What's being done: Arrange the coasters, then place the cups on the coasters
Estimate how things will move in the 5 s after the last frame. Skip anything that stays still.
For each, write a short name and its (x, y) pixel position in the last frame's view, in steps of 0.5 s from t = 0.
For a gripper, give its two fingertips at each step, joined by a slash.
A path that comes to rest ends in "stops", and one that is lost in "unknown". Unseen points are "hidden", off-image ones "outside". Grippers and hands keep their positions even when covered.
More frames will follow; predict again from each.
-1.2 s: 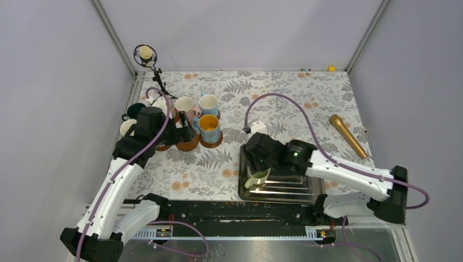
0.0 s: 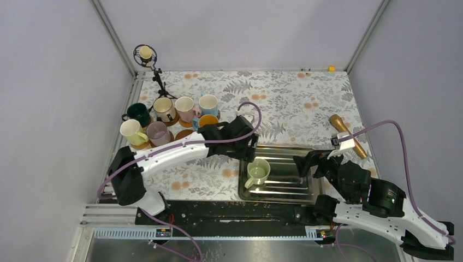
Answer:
light green mug: (258, 173) (258, 173) (258, 172) (256, 167) (248, 154) (212, 135) (184, 130) (185, 134) stops
robot's left gripper: (237, 154)/(253, 158) (245, 160)/(256, 163) (248, 162)/(254, 164) (250, 163)/(250, 164) (246, 153)/(246, 153) (197, 132)/(198, 132) (170, 131)/(170, 131) (173, 135)/(174, 135) stops

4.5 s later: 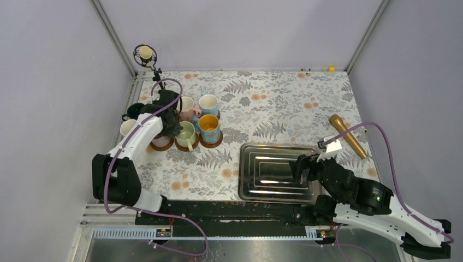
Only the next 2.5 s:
robot's left gripper: (174, 135)/(175, 135) (175, 135)/(176, 135) (169, 132)/(183, 127) (166, 113)/(187, 105) (178, 124)/(196, 125) (188, 136)/(203, 137)
robot's right gripper: (290, 161)/(311, 155) (289, 161)/(310, 155) (289, 161)/(310, 155) (287, 156)/(309, 152) (280, 152)/(302, 148) (278, 152)/(299, 150)

